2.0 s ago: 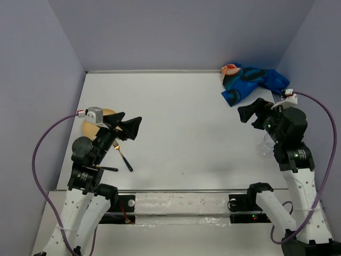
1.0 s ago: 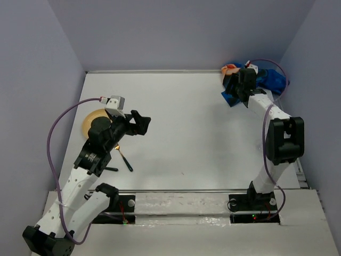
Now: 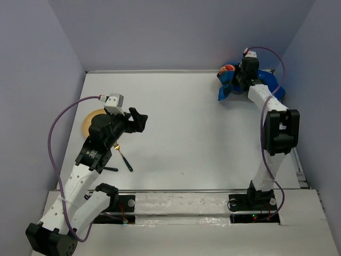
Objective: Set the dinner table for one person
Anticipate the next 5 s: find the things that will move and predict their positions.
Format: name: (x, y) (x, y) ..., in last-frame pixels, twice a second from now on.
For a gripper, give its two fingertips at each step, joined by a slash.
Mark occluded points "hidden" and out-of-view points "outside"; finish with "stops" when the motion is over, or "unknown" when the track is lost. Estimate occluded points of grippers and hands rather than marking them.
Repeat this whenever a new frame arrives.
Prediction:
blue Mickey placemat: (250, 83) (199, 129) (205, 136) (208, 138) (208, 138) (208, 138) (198, 131) (186, 104) (168, 129) (165, 133) (173, 129)
robot's left gripper: (131, 114)/(147, 116) (125, 113)/(141, 113) (143, 116)/(154, 115) (162, 113)/(172, 111) (168, 109)/(175, 108) (175, 107)/(175, 107) (154, 102)/(154, 102) (141, 90)/(141, 90) (135, 112)/(135, 112) (136, 110)/(136, 110) (138, 111)/(138, 111)
robot's right gripper: (233, 79)/(233, 79) (197, 116)/(197, 116) (210, 136)/(210, 136) (204, 149)/(211, 149) (203, 150)/(211, 149) (203, 149)/(210, 149) (210, 143)/(210, 143) (200, 97)/(202, 96) (197, 141)/(212, 137) (198, 150)/(206, 148) (201, 145)/(201, 145)

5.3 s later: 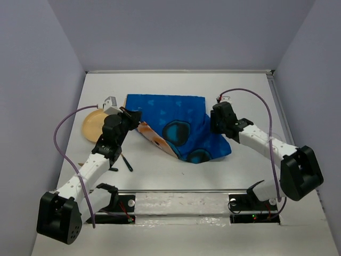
blue Mickey placemat: (177, 127) (178, 126) (177, 127) (177, 127) (177, 127) (179, 127) (188, 124) (192, 115) (193, 98) (190, 94) (183, 120)
robot's left gripper: (140, 111)/(140, 111) (136, 106)/(136, 106) (138, 112)/(138, 112) (138, 113)/(138, 113) (139, 113)/(139, 113) (138, 113)/(138, 113) (114, 87)/(114, 87) (128, 84)/(128, 84) (125, 50)/(125, 50) (131, 104)/(131, 104) (133, 134)/(133, 134)
robot's right gripper: (211, 127)/(219, 127) (211, 144)/(224, 145) (223, 152)/(230, 156) (225, 155)/(232, 159) (225, 153)/(228, 155) (227, 148)/(227, 148) (263, 100)/(263, 100) (257, 86)/(257, 86) (268, 54)/(268, 54) (243, 113)/(243, 113) (234, 143)/(234, 143)

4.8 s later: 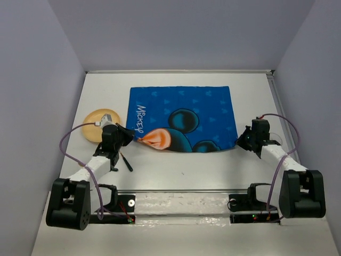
yellow plate: (101, 126) (101, 126) (101, 126) (101, 126) (101, 126) (101, 126) (101, 126) (102, 127) (103, 128) (109, 118) (142, 102)
robot's left gripper: (133, 130)/(133, 130) (131, 135)/(131, 135) (130, 138)/(130, 138) (125, 144)/(133, 136) (104, 114)/(118, 106) (90, 113)/(108, 106) (89, 116)/(108, 108) (91, 115)/(110, 108) (91, 115)/(109, 107) (89, 115)/(107, 107) (93, 116)/(112, 110)
robot's right gripper: (235, 142)/(235, 142) (236, 143)/(236, 143) (239, 148)/(239, 148) (238, 143)/(245, 149) (230, 129)/(240, 136) (156, 125)/(165, 124) (119, 126)/(128, 123) (120, 125)/(124, 125) (120, 126)/(120, 126) (120, 115)/(120, 115) (165, 103)/(165, 103)

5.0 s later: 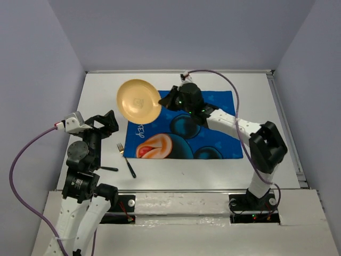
yellow plate: (139, 101) (182, 112) (184, 118) stops
clear drinking glass: hidden hidden hidden hidden (270, 144) (270, 144) (270, 144) (270, 144) (263, 132) (235, 95) (224, 93)
robot's left gripper: (93, 116)/(111, 110) (95, 116)/(114, 111) (96, 116)/(114, 111) (96, 116)/(114, 111) (96, 116)/(115, 112) (98, 118)/(116, 118) (96, 123)/(114, 124) (95, 124)/(113, 125) (94, 124)/(113, 125) (97, 121)/(116, 122) (98, 120)/(117, 120)
robot's right gripper: (160, 101)/(160, 101) (201, 112)/(201, 112) (203, 118)/(203, 118) (201, 120)/(205, 121) (226, 110)/(231, 112) (260, 125)/(269, 133) (265, 130)/(272, 137) (266, 133)/(268, 135) (268, 130)/(268, 130) (232, 90)/(232, 90) (220, 90)/(220, 90)

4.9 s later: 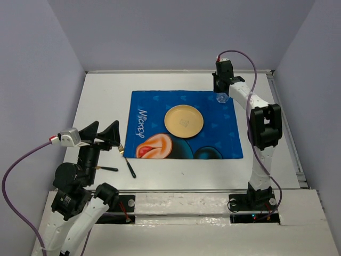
gold fork with dark handle: (127, 160) (127, 160) (127, 160) hidden (120, 164) (123, 153) (143, 120) (153, 120) (152, 127) hidden (152, 127)
robot's left gripper: (98, 120)/(117, 120) (97, 120)/(116, 119) (85, 121)/(104, 115) (76, 123)/(95, 113) (78, 122)/(96, 112) (78, 122)/(96, 112) (80, 121)/(99, 112) (86, 120)/(105, 113) (87, 120)/(105, 113) (87, 120)/(105, 113) (81, 122)/(100, 113)
robot's right gripper: (220, 89)/(220, 89) (213, 92)/(225, 91) (158, 111)/(168, 107) (130, 165)/(134, 161) (127, 172)/(128, 171) (131, 162)/(131, 162) (144, 127)/(144, 127) (154, 130)/(154, 130) (153, 133)/(154, 133) (150, 134)/(156, 134) (119, 161)/(124, 156)

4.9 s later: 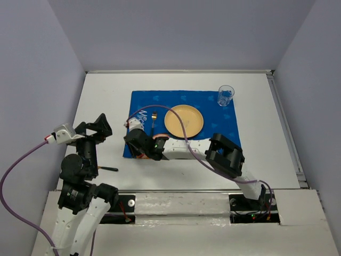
gold knife with dark handle: (98, 167) (98, 167) (98, 167) (99, 165) (117, 123) (189, 121) (213, 124) stops
robot's left gripper: (84, 121)/(102, 113) (75, 123)/(93, 113) (75, 123)/(93, 112) (76, 122)/(94, 113) (76, 122)/(95, 113) (79, 121)/(98, 113) stops
robot's right gripper: (130, 148)/(135, 145) (103, 170)/(107, 160) (110, 174)/(112, 167) (113, 169)/(113, 169) (127, 133)/(127, 133) (201, 128)/(201, 128) (218, 132)/(219, 132) (215, 135)/(215, 135) (215, 136)/(216, 137) (213, 137)/(219, 137) (209, 125)/(225, 126)

